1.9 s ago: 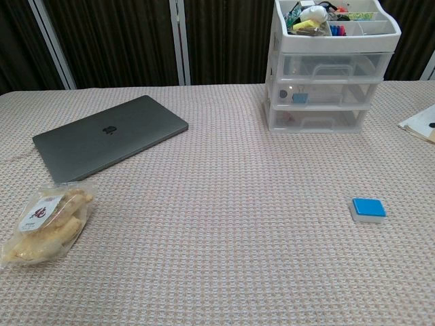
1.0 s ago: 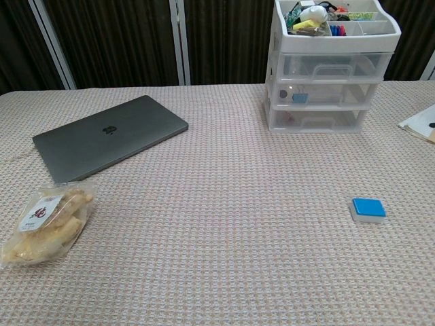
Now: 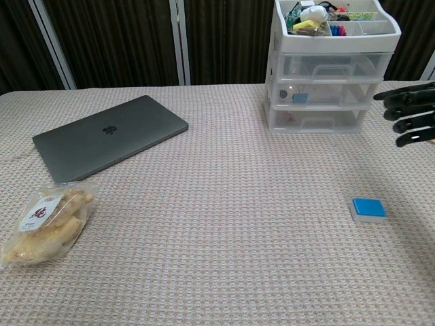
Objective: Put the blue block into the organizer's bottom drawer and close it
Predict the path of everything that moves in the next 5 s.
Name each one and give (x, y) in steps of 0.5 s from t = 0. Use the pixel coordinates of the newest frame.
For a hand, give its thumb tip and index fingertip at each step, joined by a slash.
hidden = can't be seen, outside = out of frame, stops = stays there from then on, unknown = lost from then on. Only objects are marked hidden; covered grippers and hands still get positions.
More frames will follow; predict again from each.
clear plastic drawer: (316, 117) (316, 117) (316, 117) (316, 117) (316, 117) (314, 116) (314, 116) (314, 115) (311, 116) (310, 125) (311, 135)
five-fingered robot hand: (385, 104)/(374, 98) (330, 119)/(325, 123) (316, 126)/(313, 121) (307, 126)/(304, 122) (304, 127)/(302, 122) (302, 124)/(301, 118) (309, 123)/(310, 117) (304, 122)/(305, 116) (300, 123)/(305, 121) (297, 132)/(304, 131) (298, 147)/(301, 141)

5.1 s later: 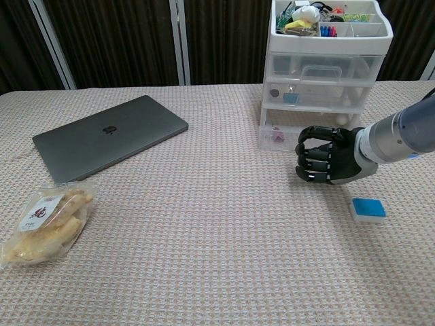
blue and white block: (368, 210) (368, 210) (368, 210) (368, 210) (368, 210) (368, 210) (366, 212) (351, 181) (349, 115) (340, 137) (338, 142)
small white ball: (341, 119) (341, 118) (341, 117) (341, 117) (341, 117) (341, 117) (341, 117) (341, 117) hidden (334, 116) (324, 119)
five-fingered robot hand: (299, 150)/(300, 143) (296, 151)/(292, 141) (355, 160)/(351, 137) (387, 199)/(364, 154) (387, 215)/(365, 173) (376, 218)/(363, 190) (369, 222)/(362, 201) (353, 191)/(348, 169) (349, 124)/(349, 105) (346, 129)/(345, 102) (343, 126)/(337, 95)

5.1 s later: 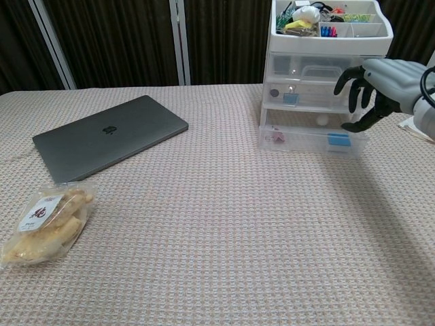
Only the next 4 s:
blue and white block: (338, 142) (338, 142) (338, 142) hidden hidden hidden hidden hidden (335, 120)
clear plastic drawer: (311, 136) (311, 136) (311, 136) (311, 136) (311, 133) (310, 126) (310, 120) stops
small white ball: (322, 120) (311, 134) (297, 141) (290, 140) (290, 137) (290, 129) (290, 120) hidden hidden
five-fingered robot hand: (343, 126)/(336, 94) (350, 150)/(316, 118) (351, 168)/(302, 140) (343, 173)/(298, 154) (346, 169)/(307, 153) (351, 158)/(316, 144) (355, 148)/(323, 135) (357, 148)/(322, 131) (371, 150)/(330, 112)

